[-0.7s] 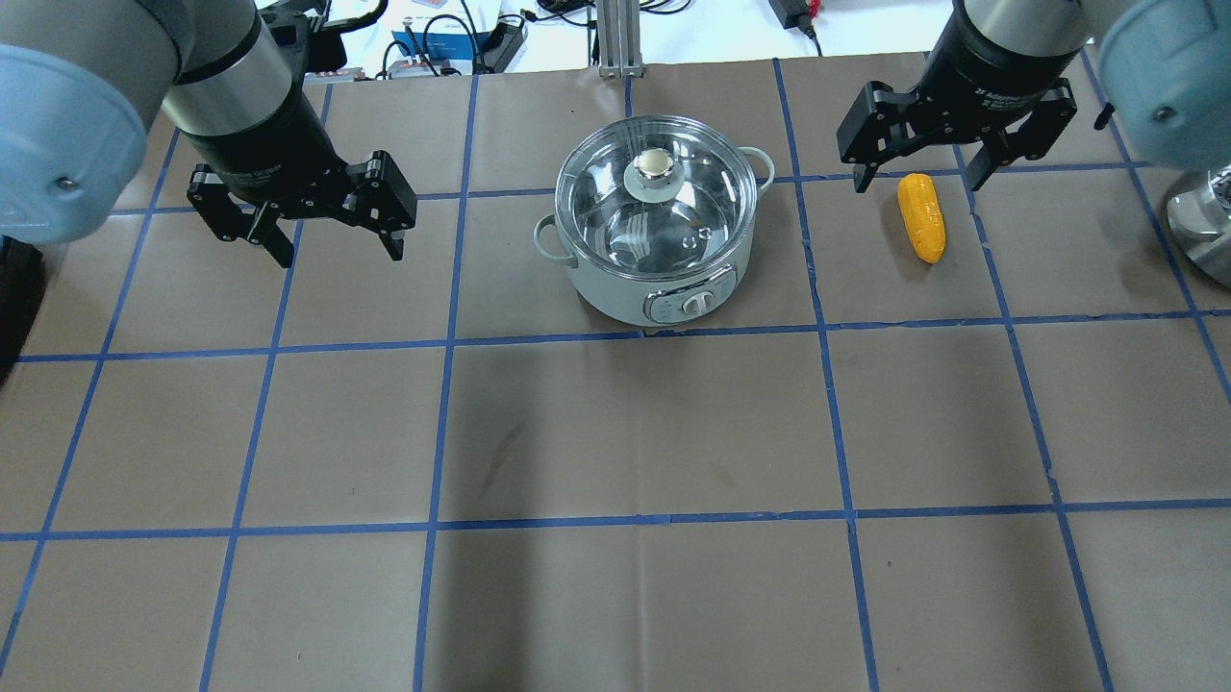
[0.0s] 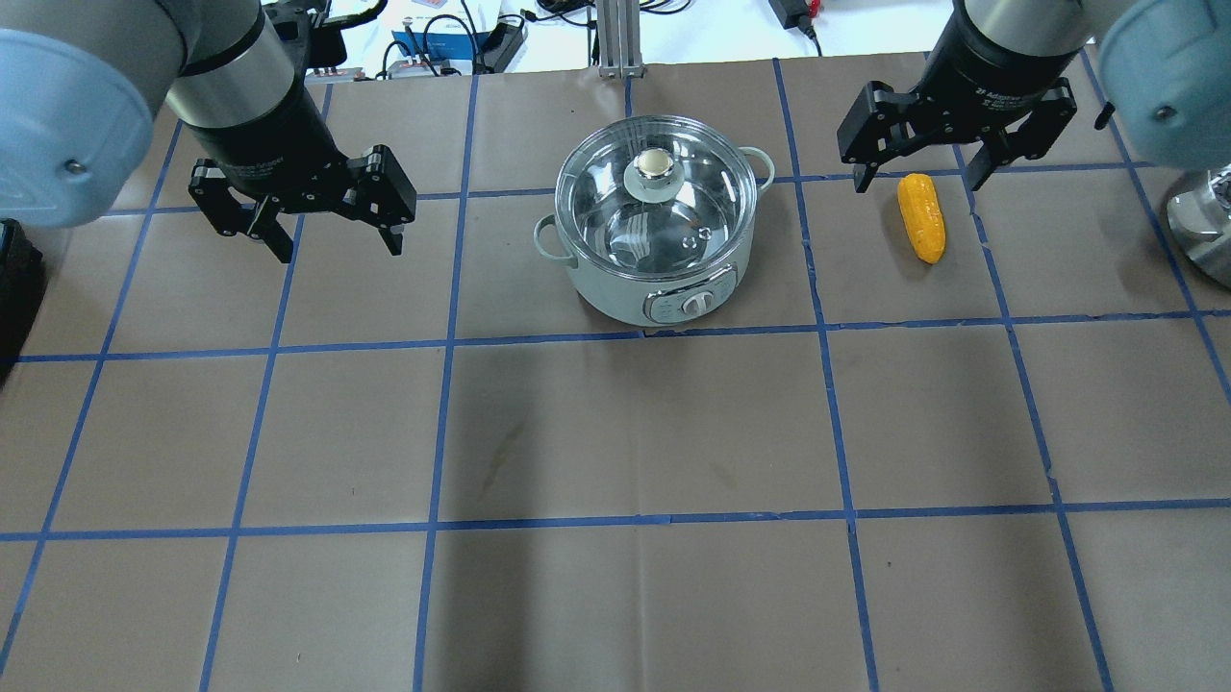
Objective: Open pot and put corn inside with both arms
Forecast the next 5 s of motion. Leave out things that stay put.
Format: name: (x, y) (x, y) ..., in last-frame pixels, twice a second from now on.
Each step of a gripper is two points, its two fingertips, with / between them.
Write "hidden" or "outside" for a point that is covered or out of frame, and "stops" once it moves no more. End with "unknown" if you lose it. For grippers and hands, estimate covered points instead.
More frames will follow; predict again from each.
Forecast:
glass pot lid: (656, 192) (656, 192) (656, 192) (656, 192) (656, 192) (656, 192) (656, 192) (657, 192) (660, 190) (557, 162) (444, 179)
yellow corn cob: (921, 217) (921, 217) (921, 217) (921, 217) (921, 217) (921, 217) (927, 211) (940, 200) (946, 194) (860, 184) (759, 186)
robot's left gripper: (296, 254)/(396, 247) (400, 184)/(496, 179) (588, 182)/(667, 167) (616, 193)/(689, 176) (631, 195)/(679, 184) (638, 190)/(692, 174) (634, 182)/(697, 165) (630, 184)/(692, 170) (641, 181)/(680, 173) (586, 143)/(628, 133) (385, 152)/(424, 146)
robot's right gripper: (861, 183)/(964, 182) (864, 180)/(967, 179) (882, 162)/(985, 158) (935, 138)/(1026, 136) (907, 172)/(976, 168) (887, 209)/(943, 207) (903, 212)/(929, 211) (924, 191)/(953, 190) (922, 189)/(952, 189) (872, 182)/(901, 183) (719, 173)/(749, 174)

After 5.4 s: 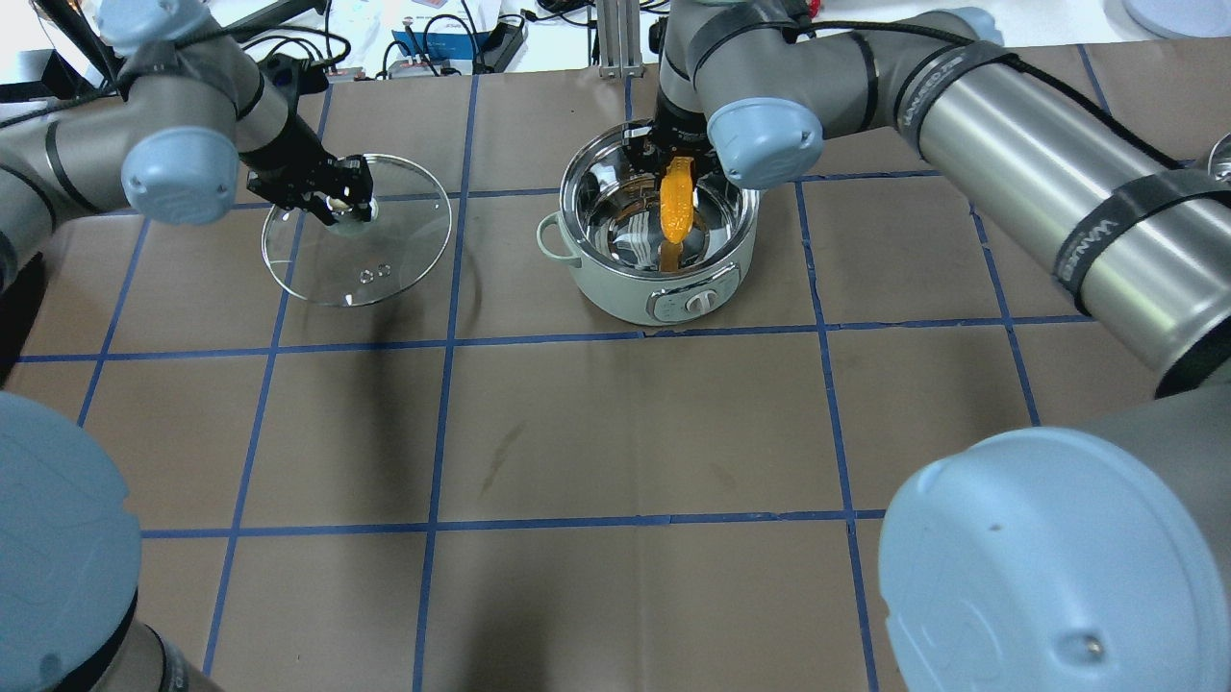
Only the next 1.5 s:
glass pot lid: (358, 229) (362, 265) stops
yellow corn cob: (677, 198) (655, 224) stops
robot's left gripper: (332, 215)/(366, 212) (321, 248)/(372, 243) (328, 226)/(401, 215) (294, 233)/(384, 224)
robot's right gripper: (662, 186)/(691, 187) (641, 213)/(669, 214) (640, 190)/(698, 189) (712, 139)/(800, 137)

